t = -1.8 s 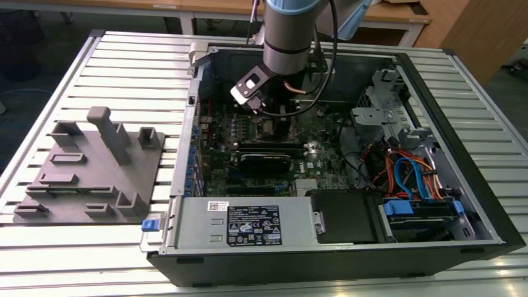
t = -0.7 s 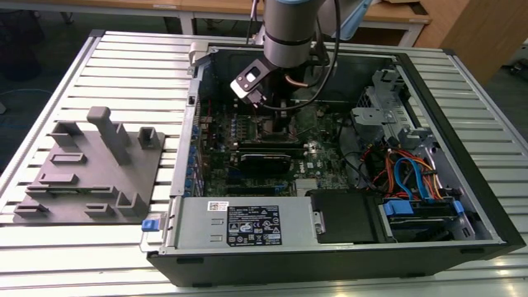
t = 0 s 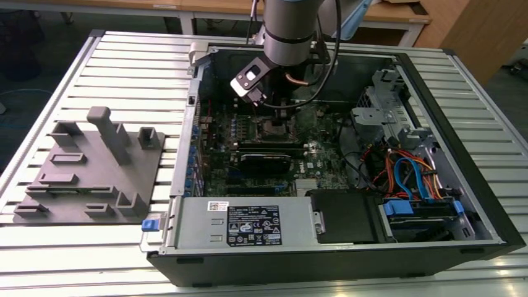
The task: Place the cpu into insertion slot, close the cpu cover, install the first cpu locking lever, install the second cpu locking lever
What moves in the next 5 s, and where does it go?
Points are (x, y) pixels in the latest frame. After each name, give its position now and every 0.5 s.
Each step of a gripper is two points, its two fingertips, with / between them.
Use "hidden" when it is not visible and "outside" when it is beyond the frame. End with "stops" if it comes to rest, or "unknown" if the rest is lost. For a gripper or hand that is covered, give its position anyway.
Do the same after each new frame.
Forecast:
gripper: (276, 131)/(276, 130) (276, 130)/(276, 130) (276, 130)/(276, 130) (276, 130)/(276, 130) (276, 130)/(276, 130) (277, 128)/(277, 128) (277, 126)/(277, 125) (277, 124)/(277, 124) (277, 122)/(277, 122) stops

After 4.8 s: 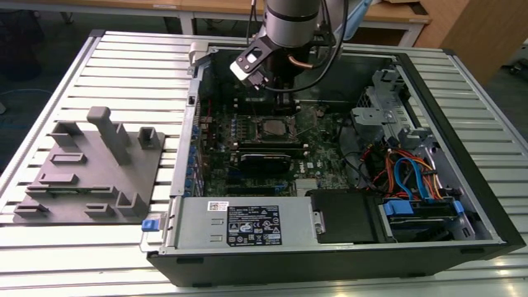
gripper: (278, 120)/(278, 120) (278, 118)/(278, 118) (278, 117)/(278, 116) (278, 116)/(278, 116) (280, 116)/(280, 116) (286, 116)/(286, 116) (292, 116)/(292, 116) (298, 116)/(298, 116) (304, 116)/(304, 116) (311, 116)/(311, 116) (315, 116)/(315, 116)

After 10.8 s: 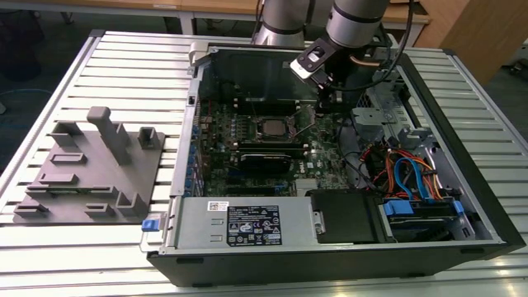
metal cpu locking lever: (305, 122) (304, 121) (302, 120) (300, 118) (298, 117) (297, 116) (295, 116) (293, 115) (292, 115) stops
gripper: (318, 117)/(318, 117) (315, 115)/(315, 115) (313, 114)/(313, 114) (310, 114)/(310, 114) (307, 114)/(307, 114) (305, 114)/(305, 113) (303, 113)/(303, 113) (300, 113)/(300, 113) (298, 113)/(298, 113) (295, 113)/(295, 113) (293, 113)/(293, 113)

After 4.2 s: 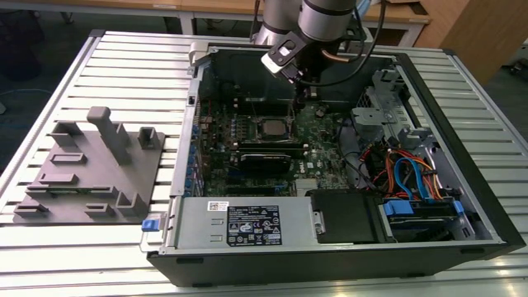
metal cpu locking lever: (291, 115) (290, 114) (289, 114) (287, 114) (285, 114) (283, 114) (281, 115) (279, 116) (278, 118) stops
gripper: (297, 113)/(297, 113) (294, 113)/(294, 113) (292, 113)/(292, 113) (290, 113)/(290, 113) (287, 113)/(287, 113) (280, 116)/(280, 116) (276, 119)/(276, 119) (272, 123)/(272, 123) (270, 126)/(270, 126) (268, 128)/(268, 128) (266, 130)/(265, 130)

